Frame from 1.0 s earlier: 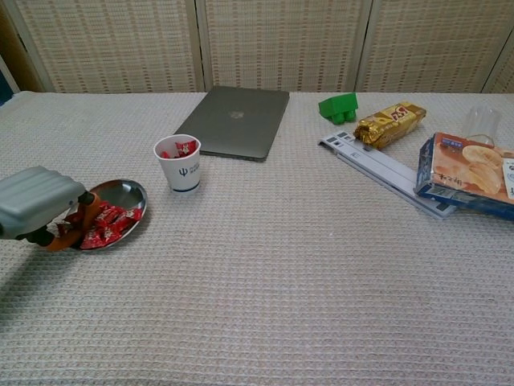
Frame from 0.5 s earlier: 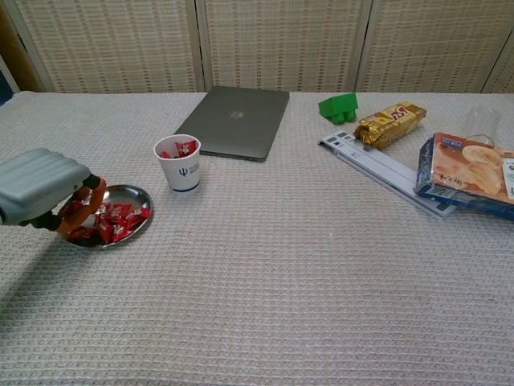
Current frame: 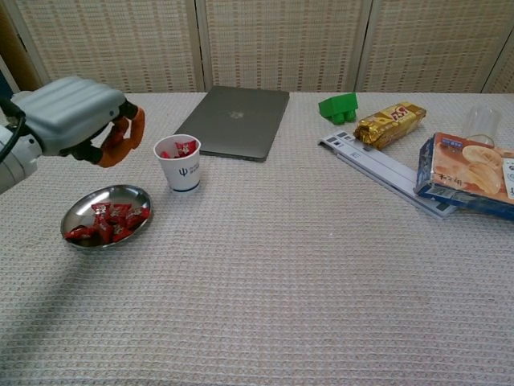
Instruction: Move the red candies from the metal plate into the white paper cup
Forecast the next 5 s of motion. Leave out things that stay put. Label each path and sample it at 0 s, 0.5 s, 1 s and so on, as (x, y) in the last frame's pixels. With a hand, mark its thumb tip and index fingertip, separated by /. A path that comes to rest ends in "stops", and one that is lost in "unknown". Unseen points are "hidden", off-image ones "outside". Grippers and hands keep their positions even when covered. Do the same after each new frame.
red wrapped candy: (116, 135) (184, 129) (184, 132) (176, 144) (169, 153) stops
red wrapped candy: (137, 216) (137, 216) (137, 216) (137, 216) (137, 216) (137, 216) (137, 216) (136, 218) (131, 224) (126, 208) (151, 159)
red wrapped candy: (120, 232) (120, 232) (120, 232) (120, 232) (120, 232) (120, 232) (120, 232) (118, 232) (105, 233) (94, 217) (118, 168)
red wrapped candy: (119, 213) (119, 213) (119, 213) (119, 213) (119, 213) (119, 213) (118, 213) (112, 215) (102, 220) stops
red wrapped candy: (104, 230) (104, 230) (104, 230) (104, 230) (104, 230) (104, 230) (103, 230) (100, 228) (91, 229) (87, 229) (86, 229)
five-fingered robot hand: (132, 142)/(135, 145) (196, 134)/(200, 133) (195, 140)/(209, 123) (191, 147)/(220, 105) (165, 165)/(197, 117) (105, 209)/(142, 157) (103, 237)/(138, 191) (110, 237)/(137, 207) (117, 231)/(129, 218) (114, 209)/(123, 200) (139, 158)/(146, 152)

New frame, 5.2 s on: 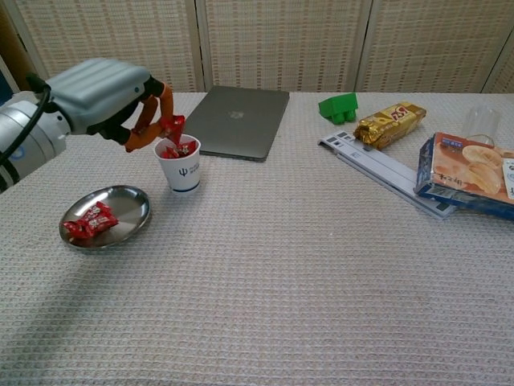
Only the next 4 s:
red wrapped candy: (173, 128) (186, 137) (185, 147) stops
red wrapped candy: (139, 137) (157, 143) (157, 156) (152, 155) (152, 144) (174, 135) (180, 140) (176, 149) (176, 149)
five-fingered robot hand: (161, 127)/(167, 122) (177, 135)/(182, 131) (177, 147)/(181, 144) (174, 149)/(198, 114) (175, 138)/(206, 91) (194, 131)/(224, 84) (205, 130)/(236, 79) (160, 141)/(190, 77) (27, 172)/(55, 82)

